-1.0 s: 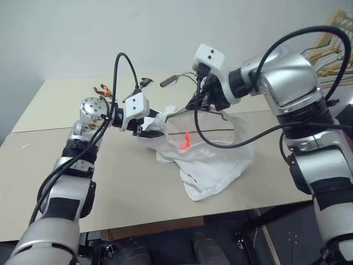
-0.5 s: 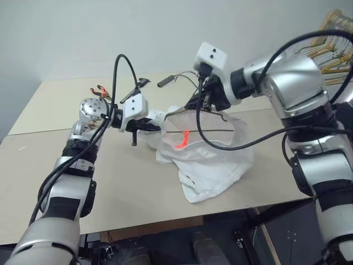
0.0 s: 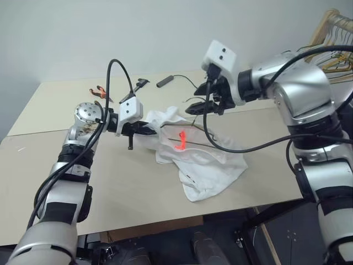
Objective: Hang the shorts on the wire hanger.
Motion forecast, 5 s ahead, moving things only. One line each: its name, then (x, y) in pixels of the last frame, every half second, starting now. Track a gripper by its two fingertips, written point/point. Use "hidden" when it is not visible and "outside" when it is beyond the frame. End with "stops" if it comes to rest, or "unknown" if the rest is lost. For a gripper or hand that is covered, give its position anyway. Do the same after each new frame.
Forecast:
white shorts: (193, 154) (192, 154) (190, 153) (189, 154) (190, 156) (196, 163) (223, 165) (279, 140) (325, 134) (325, 145) (325, 153)
wire hanger: (191, 129) (189, 126) (186, 125) (184, 127) (189, 128) (210, 128) (262, 130) (324, 106) hidden hidden hidden
left gripper: (154, 126)/(157, 133) (152, 125)/(154, 131) (150, 125)/(153, 130) (150, 127)/(152, 132) (151, 123)/(154, 131) (154, 94)/(162, 114) (167, 67)/(181, 84) (189, 67)/(208, 86) (195, 68)/(215, 88) (192, 68)/(212, 89) (193, 70)/(213, 93)
right gripper: (194, 94)/(185, 111) (240, 104)/(230, 126) (224, 126)/(221, 150) (213, 136)/(211, 147) (211, 146)/(209, 149) (226, 158)/(224, 160) (263, 163)/(261, 166) (317, 141)/(315, 144) outside outside outside

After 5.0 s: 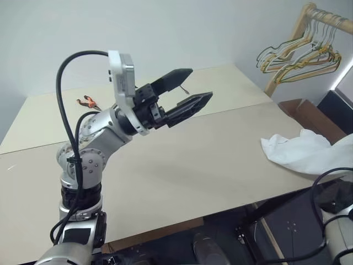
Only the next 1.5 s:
white shorts: (325, 153) (333, 168) (340, 182) (346, 193)
left gripper: (193, 70)/(213, 93) (174, 93)/(193, 116) (154, 115)/(174, 138) (144, 130)/(162, 153)

